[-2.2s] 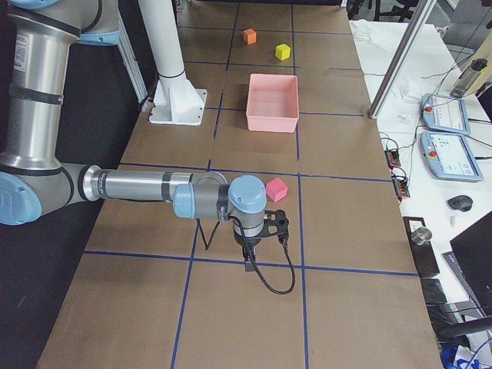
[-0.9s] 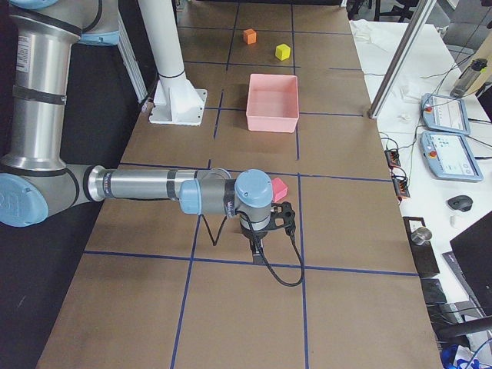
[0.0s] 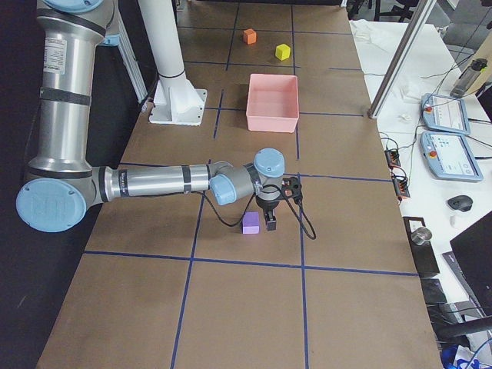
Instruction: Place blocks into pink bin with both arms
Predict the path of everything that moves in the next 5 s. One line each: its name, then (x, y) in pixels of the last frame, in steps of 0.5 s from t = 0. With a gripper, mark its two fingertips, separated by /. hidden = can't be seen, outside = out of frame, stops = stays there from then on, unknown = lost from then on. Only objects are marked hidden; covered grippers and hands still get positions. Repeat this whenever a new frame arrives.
purple block: (251, 223) (251, 223) (251, 223) (254, 214) (260, 199) (265, 184) (267, 151) (268, 115) (270, 104) (274, 118) hidden
robot's left gripper: outside outside outside outside outside outside outside outside outside outside (289, 5)/(284, 11)
robot's right gripper: (264, 205)/(269, 227) (263, 203)/(267, 224) (254, 213)/(257, 233) (249, 218)/(252, 237) (252, 216)/(255, 229) (263, 184)/(266, 196) (274, 135)/(274, 146) (272, 99)/(270, 108) (270, 90)/(268, 102) (276, 89)/(275, 102) (289, 103)/(291, 117)

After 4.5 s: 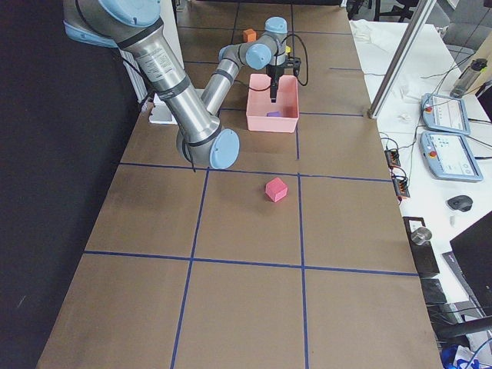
yellow block: (283, 52) (283, 52) (283, 52) (283, 52) (283, 52) (282, 53) (284, 53) (288, 55) (283, 65) (278, 77) (273, 88)
robot's left gripper: outside (289, 3)/(284, 10) (285, 24)/(279, 29) (287, 39)/(279, 43) (288, 44)/(279, 49) (286, 49)/(277, 54) (286, 52)/(280, 55) (292, 53)/(288, 56) (286, 64)/(286, 67) (275, 74)/(277, 81) (272, 74)/(274, 84)
robot's right gripper: (275, 89)/(274, 102) (288, 101)/(289, 115) (296, 126)/(303, 142) (294, 150)/(304, 168) (293, 153)/(303, 172) (293, 154)/(303, 172) (292, 155)/(302, 173) (292, 154)/(301, 173) (291, 154)/(301, 172) (291, 154)/(300, 172) (283, 156)/(294, 173)

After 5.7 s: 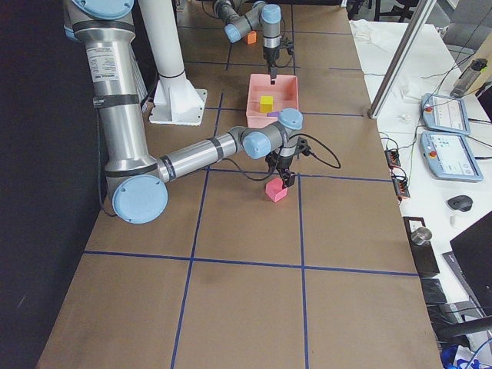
red-pink block: (276, 189) (276, 189) (276, 190) (280, 170) (285, 149) (285, 131) (269, 120) (255, 111) stops
robot's left gripper: (272, 75)/(274, 84) (271, 75)/(274, 84) (271, 75)/(274, 84) (271, 74)/(274, 83) (270, 72)/(271, 81) (269, 60)/(265, 69) (276, 50)/(268, 57) (279, 41)/(271, 48) (278, 27)/(270, 34) (269, 23)/(260, 29) (264, 24)/(253, 28)
robot's right gripper: (271, 172)/(283, 187) (267, 182)/(279, 197) (266, 185)/(278, 199) (269, 184)/(278, 193) (279, 160)/(285, 171) (280, 121)/(281, 132) (265, 95)/(263, 105) (256, 89)/(253, 101) (265, 93)/(264, 106) (276, 106)/(279, 120) (275, 118)/(281, 133)

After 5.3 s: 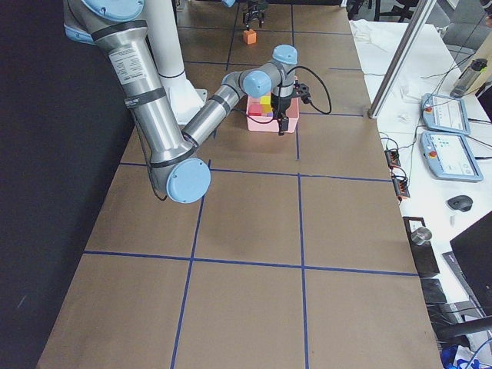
orange block: (250, 36) (250, 36) (250, 36) (249, 37) (249, 37) (255, 40) (265, 45) (275, 51) hidden hidden hidden
robot's left gripper: (261, 26)/(249, 29) (258, 28)/(247, 30) (256, 29)/(246, 31) (254, 32)/(244, 34) (253, 35)/(243, 37) (254, 39)/(248, 41) (264, 43)/(258, 44) (278, 51)/(275, 53) (276, 67)/(276, 70) (273, 67)/(275, 73) (274, 58)/(271, 64)

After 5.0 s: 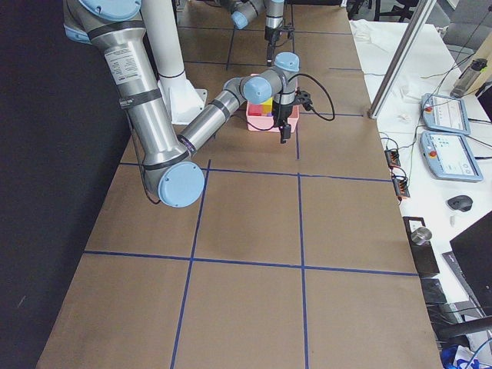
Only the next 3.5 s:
robot's left gripper: (273, 58)/(271, 65) (283, 36)/(277, 43) (286, 5)/(280, 11) outside outside stops
robot's right gripper: (276, 128)/(283, 143) (278, 148)/(288, 165) (264, 187)/(274, 208) (248, 216)/(252, 242) (247, 220)/(250, 246) stops

